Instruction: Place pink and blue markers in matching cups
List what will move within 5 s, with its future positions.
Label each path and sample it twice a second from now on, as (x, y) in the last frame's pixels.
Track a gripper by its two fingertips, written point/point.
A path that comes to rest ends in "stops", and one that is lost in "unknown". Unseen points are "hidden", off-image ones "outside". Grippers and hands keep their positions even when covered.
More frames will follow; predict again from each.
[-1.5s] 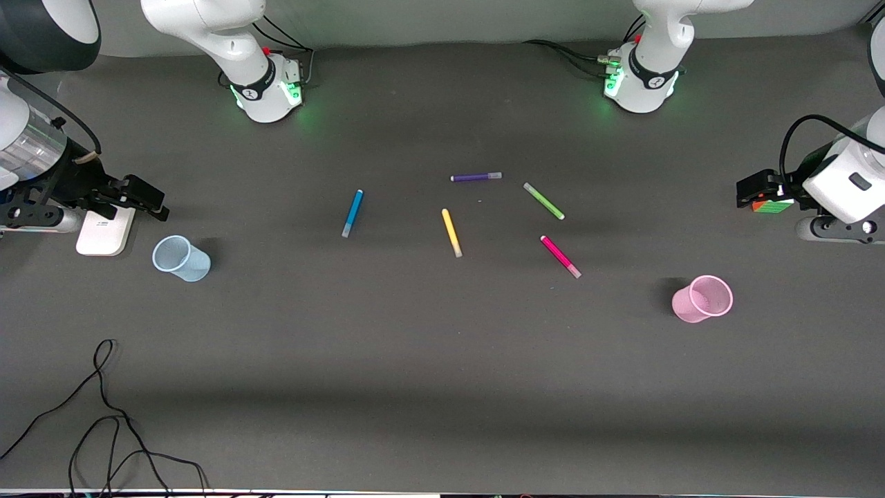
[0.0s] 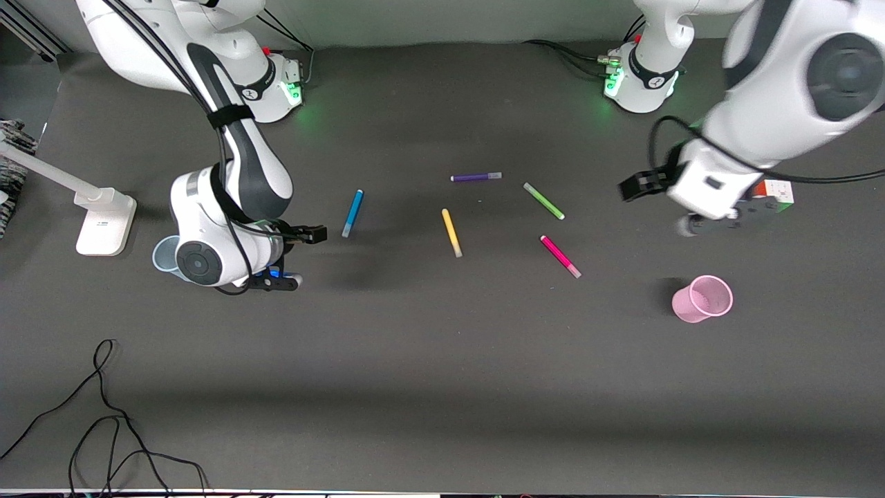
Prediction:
blue marker: (353, 213) (353, 213) (353, 213) (353, 213) (356, 214) (315, 213) (257, 212) (199, 210) (177, 222) (157, 234) (142, 247)
pink marker: (560, 256) (560, 256) (560, 256) (560, 256) (560, 256) (562, 258) (564, 260) (567, 263) (618, 262) (672, 261) (717, 262)
robot's left gripper: (630, 197)/(679, 184) (573, 214)/(611, 189) (560, 235)/(591, 211) (545, 251)/(573, 229) (541, 256)/(568, 236) (543, 255)/(562, 242) (548, 252)/(554, 248) (559, 261)/(564, 257) (660, 248)/(668, 245) (727, 235)/(736, 234) (714, 251)/(722, 251)
robot's right gripper: (283, 227)/(320, 229) (315, 233)/(346, 241) (327, 220)/(356, 232) (335, 220)/(359, 230) (342, 225)/(353, 230) (340, 226)/(345, 229) (260, 227)/(266, 229) (182, 222)/(189, 223) (131, 235)/(139, 235) (120, 242)/(127, 241) (127, 252)/(135, 251)

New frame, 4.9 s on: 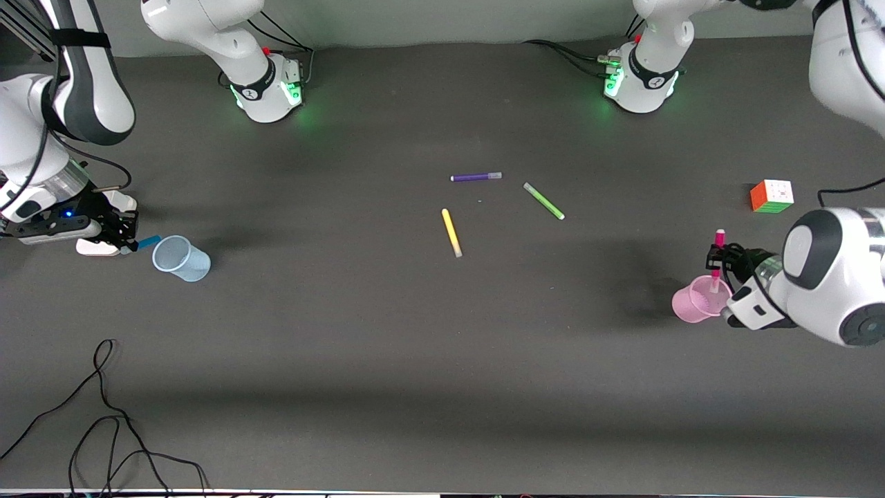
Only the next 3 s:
blue marker: (141, 245) (148, 253) (161, 256) (173, 259) (180, 261) stops
pink marker: (718, 260) (711, 273) (706, 283) (705, 289) stops
robot's left gripper: (714, 249)/(723, 249) (709, 260)/(717, 260) (701, 266)/(725, 267) (732, 263)/(781, 265) (747, 232)/(802, 234) (747, 209)/(805, 212) (745, 205)/(803, 208)
robot's right gripper: (127, 250)/(134, 249) (133, 259)/(141, 258) (147, 260)/(154, 259) (143, 259)/(173, 256) (133, 251)/(175, 243) (126, 181)/(175, 175) (112, 173)/(160, 167)

